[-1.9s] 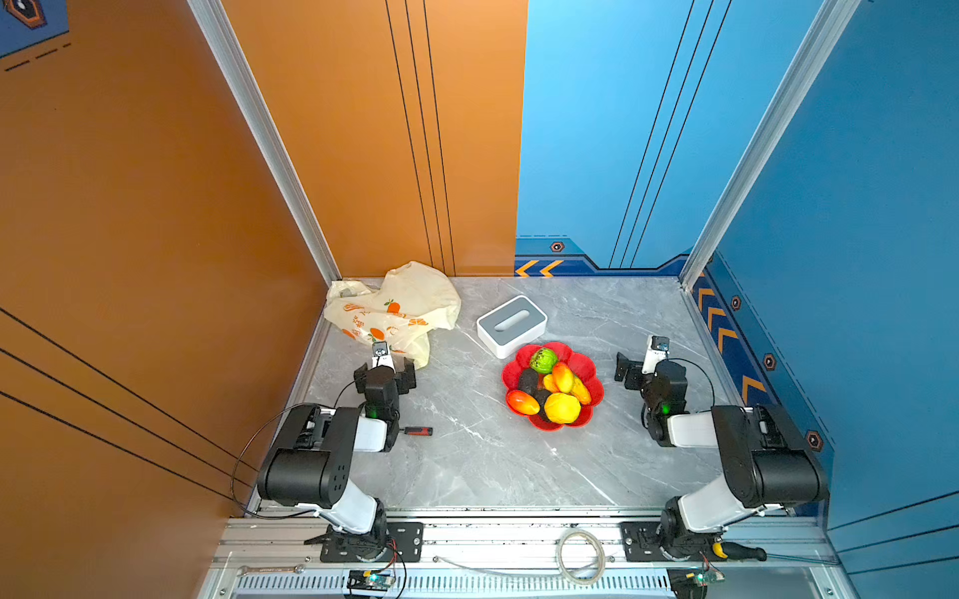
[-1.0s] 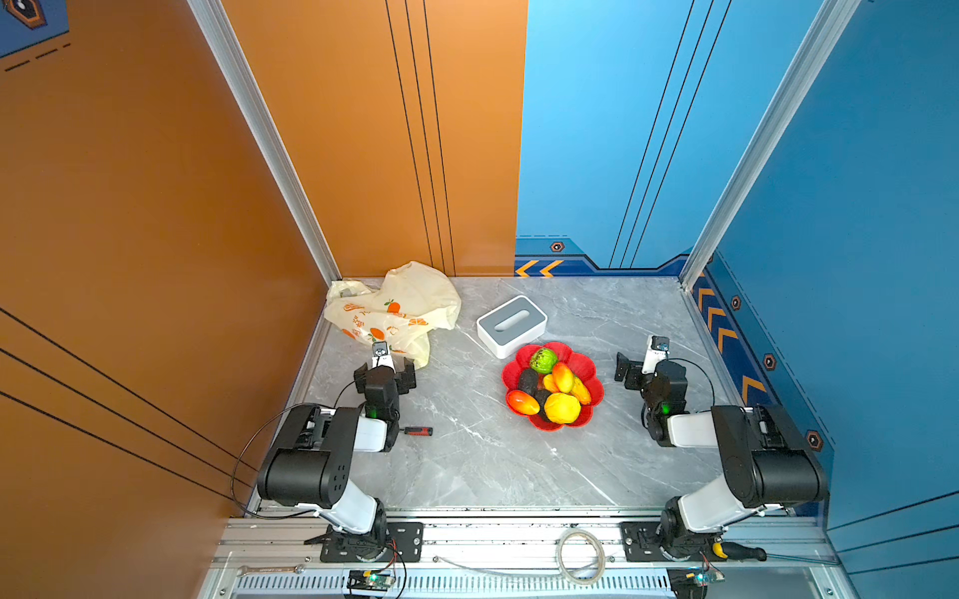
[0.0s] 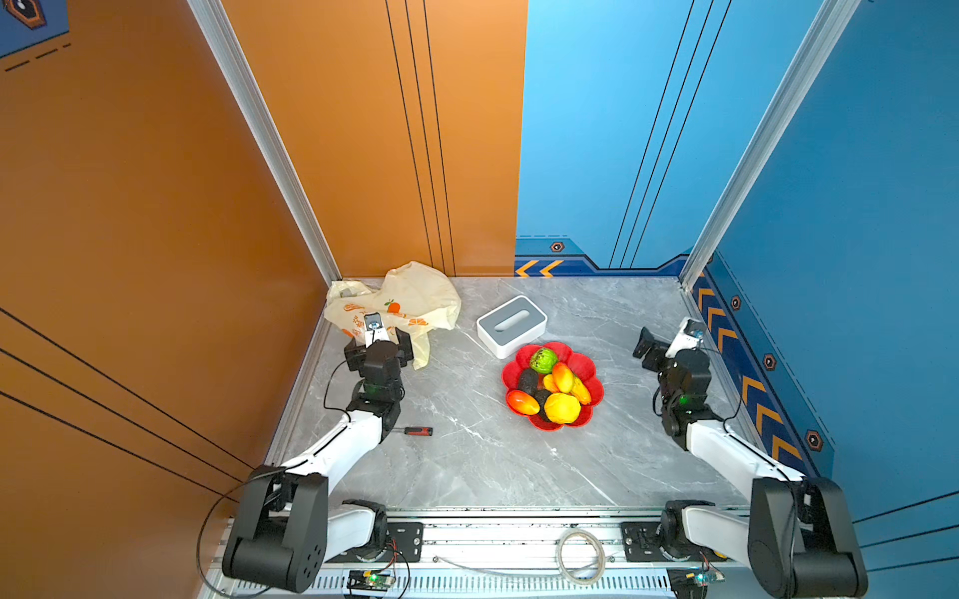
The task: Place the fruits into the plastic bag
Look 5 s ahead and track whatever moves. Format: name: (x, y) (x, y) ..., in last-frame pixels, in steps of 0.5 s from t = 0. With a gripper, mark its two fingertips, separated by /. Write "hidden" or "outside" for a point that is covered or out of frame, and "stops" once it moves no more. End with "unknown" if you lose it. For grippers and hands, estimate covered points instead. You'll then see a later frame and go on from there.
plastic bag with orange print: (396, 310) (396, 310) (396, 310) (396, 306) (399, 303) (403, 307) (402, 307) (404, 307) (413, 304) (453, 316) (487, 370)
robot's left gripper: (357, 339)/(396, 330) (355, 335)/(392, 317) (387, 363)/(406, 332) (399, 355)/(406, 321) (411, 329)/(416, 297) (416, 322)/(422, 288) (421, 332)/(427, 299) (425, 313)/(425, 312) (421, 295)/(421, 294) (462, 312)/(463, 312) (452, 430)/(453, 430)
robot's right gripper: (646, 330)/(684, 342) (620, 305)/(649, 323) (566, 340)/(596, 350) (561, 345)/(592, 354) (559, 348)/(590, 358) (553, 349)/(584, 359) (551, 354)/(581, 363) (553, 353)/(583, 362) (548, 350)/(579, 359) (556, 339)/(585, 349) (560, 334)/(587, 349)

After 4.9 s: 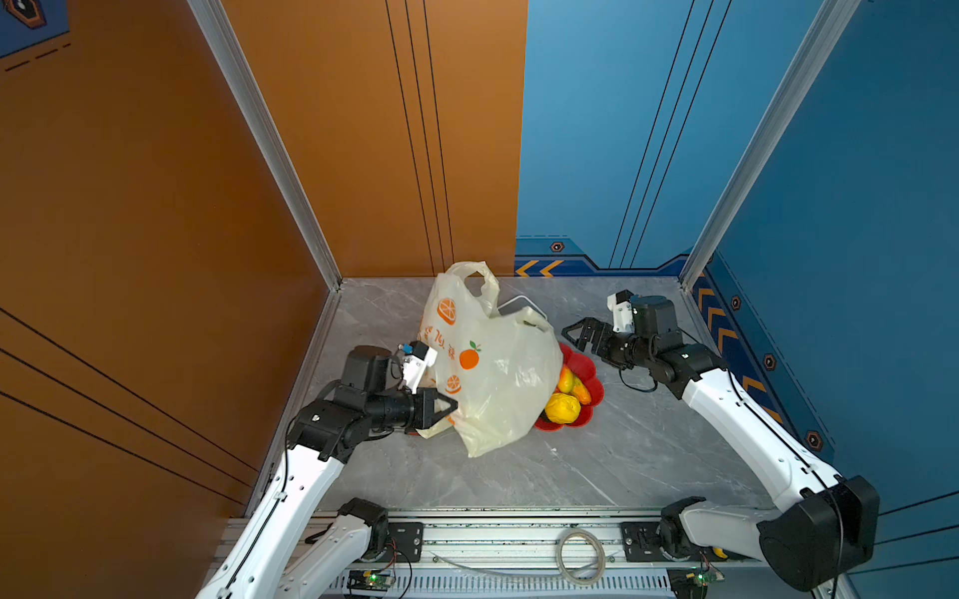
plastic bag with orange print: (489, 362) (479, 402) (477, 410) (477, 410) (477, 410) (477, 410) (477, 410) (472, 402) (469, 400) (475, 417) (475, 422)
robot's left gripper: (457, 405)/(458, 405) (423, 448)/(449, 441) (389, 393)/(430, 382) (426, 318)/(457, 322) (435, 322)/(463, 328) (435, 328)/(459, 331) (447, 336)/(451, 337) (440, 319)/(441, 319) (456, 300)/(457, 300) (459, 317)/(460, 317) (460, 319)/(462, 319)
robot's right gripper: (565, 333)/(592, 347) (539, 336)/(568, 349) (517, 350)/(551, 354) (514, 363)/(549, 362) (523, 355)/(557, 355) (521, 358)/(555, 359) (521, 358)/(555, 360) (521, 349)/(555, 352) (519, 327)/(553, 332) (516, 338)/(536, 359) (511, 343)/(531, 366)

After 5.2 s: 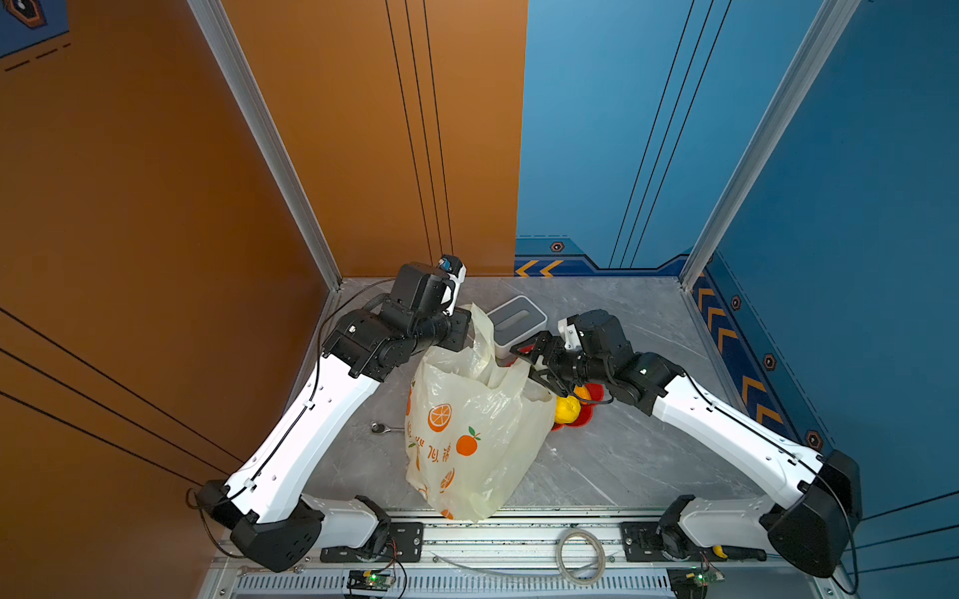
plastic bag with orange print: (475, 424) (472, 425) (470, 415) (482, 389) (487, 419) (499, 424) (494, 427) (491, 430) (481, 431) (475, 431) (470, 410)
robot's left gripper: (461, 319)/(462, 319) (459, 321)/(460, 321) (425, 317)/(426, 317) (401, 332)/(416, 332) (375, 360)/(416, 355) (414, 347)/(448, 339) (444, 333)/(474, 327) (447, 343)/(475, 340) (425, 351)/(456, 350) (407, 358)/(443, 359) (414, 366)/(415, 366)
robot's right gripper: (513, 351)/(533, 375) (511, 353)/(527, 373) (515, 340)/(516, 340) (488, 308)/(489, 308) (496, 342)/(496, 342) (490, 358)/(490, 358) (483, 361)/(483, 361) (483, 362)/(484, 362) (483, 361)/(484, 361) (484, 360)/(484, 360) (494, 344)/(495, 344)

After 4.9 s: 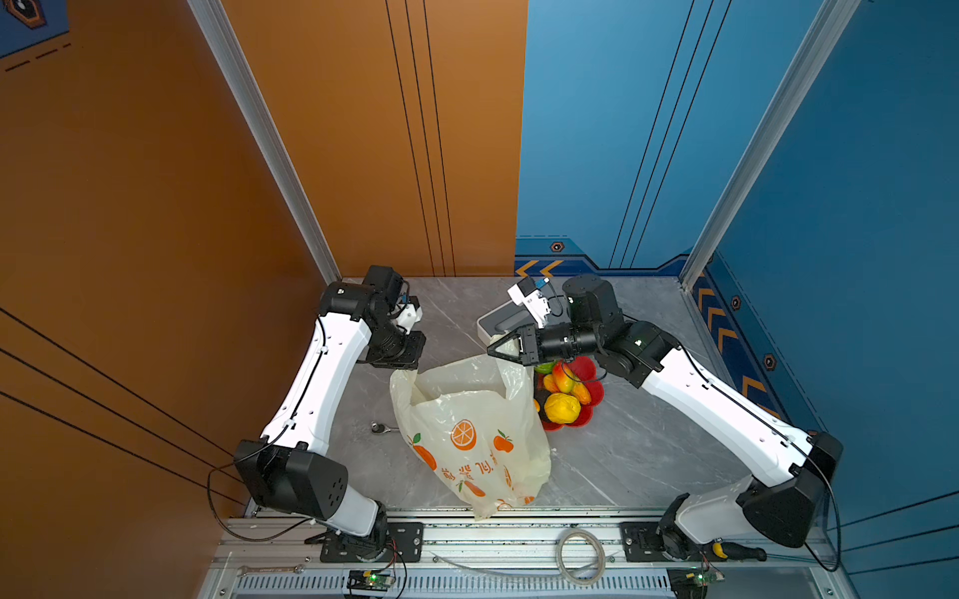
plastic bag with orange print: (475, 431) (451, 325) (436, 262) (446, 317) (455, 364) (463, 263) (456, 236) (432, 320) (434, 319) (444, 318) (451, 317)
robot's left gripper: (416, 367)/(417, 367) (392, 257)/(393, 257) (379, 318)/(380, 318) (370, 315)/(371, 315) (388, 318)/(390, 318) (432, 193)/(433, 193) (386, 335)/(387, 335) (397, 348)/(398, 348) (394, 337)/(395, 336) (405, 356)/(406, 356) (438, 362)/(439, 362)
robot's right gripper: (490, 351)/(490, 351) (494, 238)/(495, 239) (498, 276)/(498, 276) (489, 306)/(490, 306) (520, 287)/(521, 288) (492, 186)/(493, 186) (500, 287)/(501, 287) (482, 310)/(483, 310) (482, 301)/(483, 301) (499, 302)/(505, 304) (507, 312)/(523, 315)

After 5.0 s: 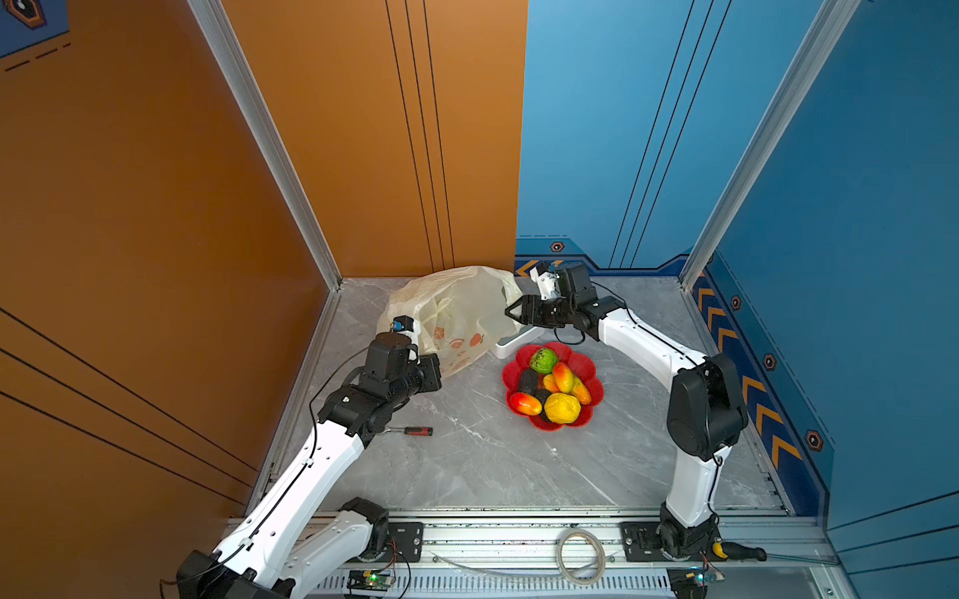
round yellow fruit: (562, 407) (562, 407) (562, 407) (562, 407) (562, 407) (562, 407) (562, 407) (564, 403) (535, 382) (484, 349) (458, 340)
robot's right gripper: (507, 312)/(523, 315) (521, 324)/(551, 324) (560, 360)/(594, 362) (559, 393)/(596, 394) (551, 404)/(588, 407) (551, 403)/(583, 408) (549, 405)/(573, 410) (552, 404)/(571, 408) (539, 377)/(557, 382) (477, 346)/(494, 349) (448, 336)/(466, 339)

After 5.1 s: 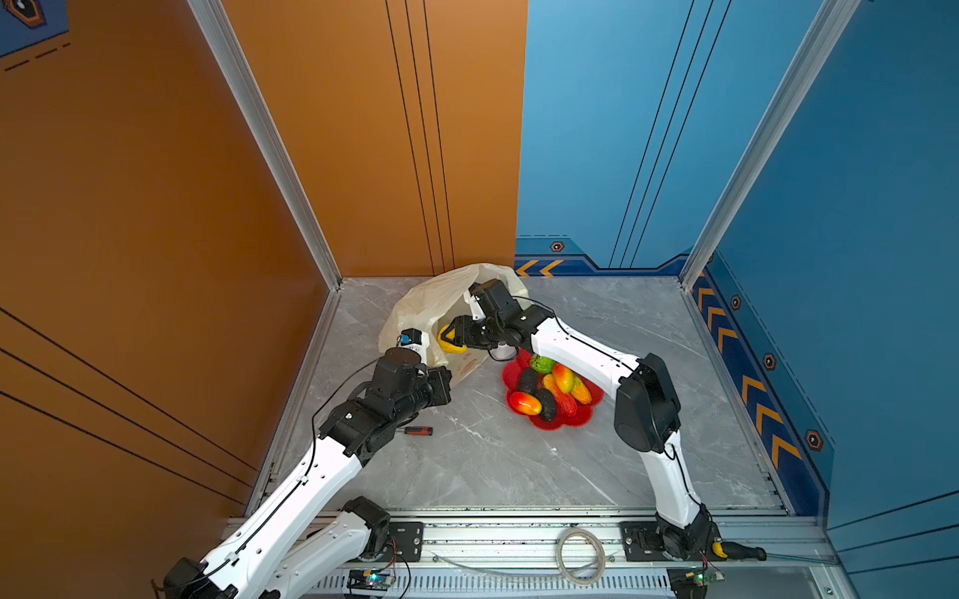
round yellow fruit: (453, 338) (454, 354) (451, 359) stops
robot's right gripper: (446, 337)/(463, 339) (447, 354)/(466, 356) (440, 346)/(470, 350) (440, 323)/(472, 328) (462, 333)/(496, 335) (514, 375)/(547, 379) (525, 394)/(554, 404) (525, 396)/(551, 410) (522, 395)/(544, 409) (516, 398)/(539, 412) (512, 400)/(535, 414)

